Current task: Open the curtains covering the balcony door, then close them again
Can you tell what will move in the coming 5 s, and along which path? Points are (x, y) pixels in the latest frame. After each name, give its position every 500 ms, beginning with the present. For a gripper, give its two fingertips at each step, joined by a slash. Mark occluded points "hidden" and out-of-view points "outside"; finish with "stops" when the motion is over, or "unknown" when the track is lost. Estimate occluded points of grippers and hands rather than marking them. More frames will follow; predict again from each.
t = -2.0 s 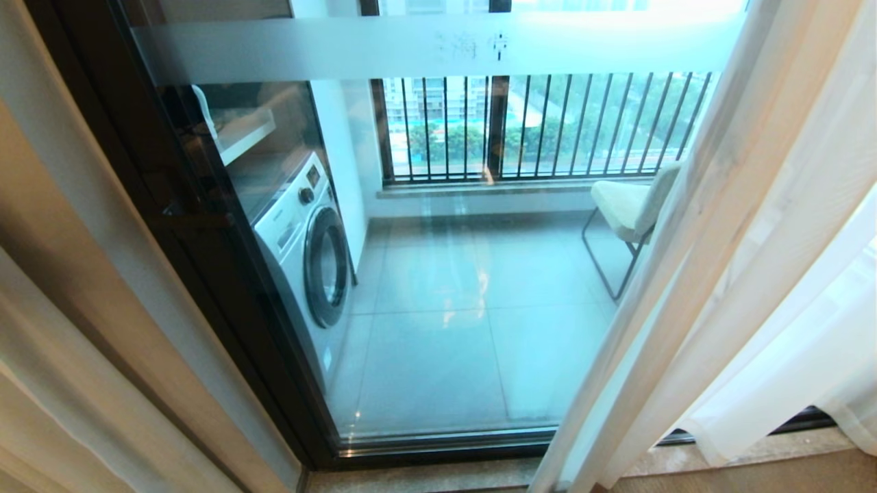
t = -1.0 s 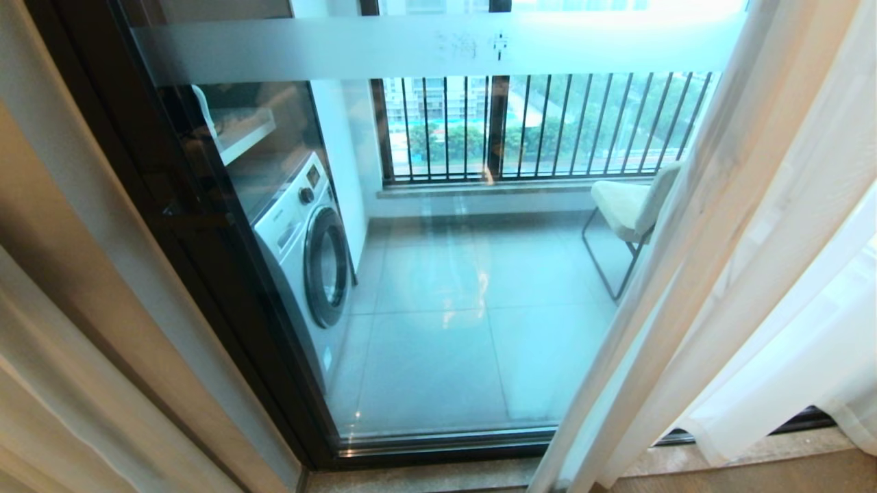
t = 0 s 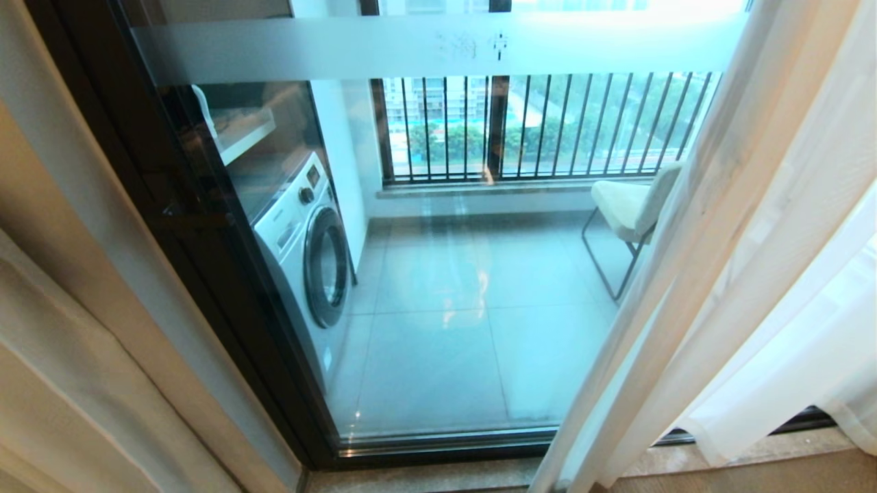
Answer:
white sheer curtain: (73, 401) (76, 397) (79, 392) (78, 389) (75, 387) (76, 379) (84, 362) (83, 351) (87, 338) (92, 332) (96, 331)
robot's left gripper: outside outside outside outside (17, 222)/(20, 221) (59, 220)/(62, 220) (105, 252)/(108, 252) (111, 241)/(113, 241) (121, 209)/(124, 209) (122, 193)/(124, 193) (123, 193)/(125, 193)

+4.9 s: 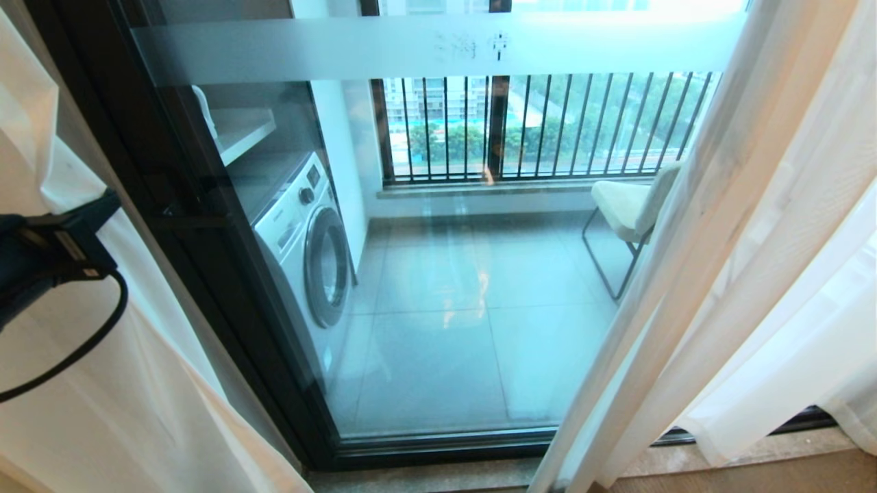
white sheer curtain: (96, 331) (96, 331) (93, 333) (93, 334) (95, 336) (96, 338) (95, 341) (93, 344) (93, 349) stops
white sheer curtain: (751, 246) (737, 240) (704, 230) (665, 222) (629, 217) (591, 212) (546, 208) (501, 204) (460, 203) (438, 203) (432, 203)

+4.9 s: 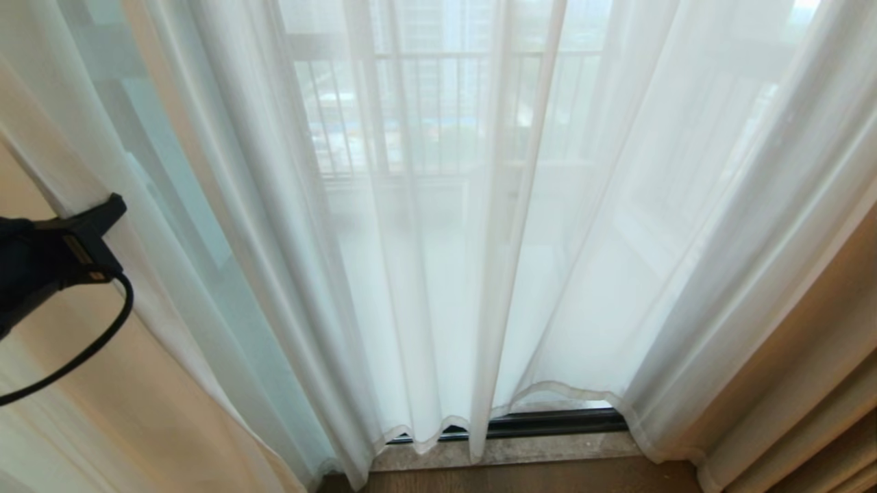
white sheer curtain: (99, 349) (101, 345) (118, 324) (135, 301) (155, 278) (186, 263) (206, 257) (219, 254) (225, 252) (234, 249) (209, 260)
robot's left gripper: (129, 198)/(131, 198) (135, 194)/(138, 194) (167, 180)/(169, 180) (202, 155)/(205, 155) (267, 124)/(269, 124) (351, 106)/(353, 106) (406, 105)/(408, 105) (438, 115)/(440, 115) (453, 120)/(455, 120) (476, 129)/(479, 129) (440, 114)/(442, 114)

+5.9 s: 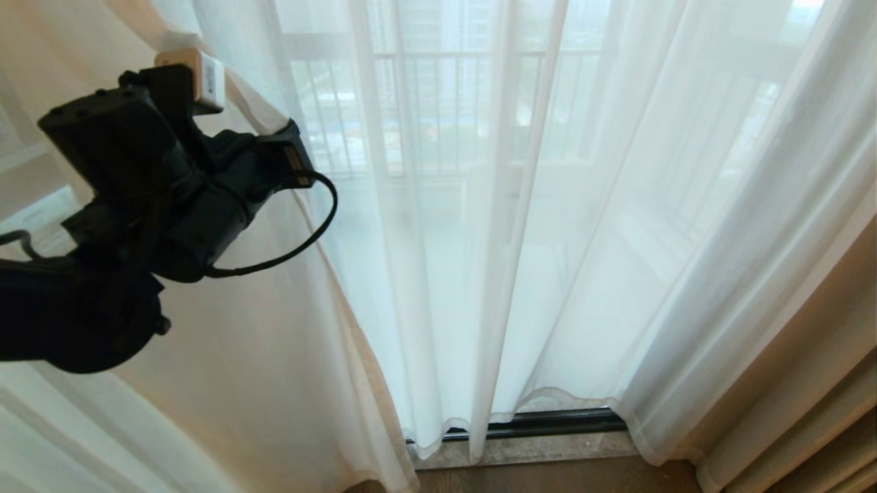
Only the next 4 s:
white sheer curtain: (158, 281) (135, 306) (113, 332) (99, 347) (101, 340) (106, 335) (111, 330) (112, 325) (112, 323)
white sheer curtain: (432, 203) (434, 203) (437, 203) (439, 203) (442, 203) (445, 203) (449, 203) stops
robot's left gripper: (297, 124)/(299, 124) (196, 158)/(198, 158) (128, 178)/(131, 178) (130, 188)/(132, 187) (138, 202)/(141, 201) (146, 206)/(148, 206) (134, 213)/(174, 208) (121, 215)/(191, 206) (104, 223)/(189, 212)

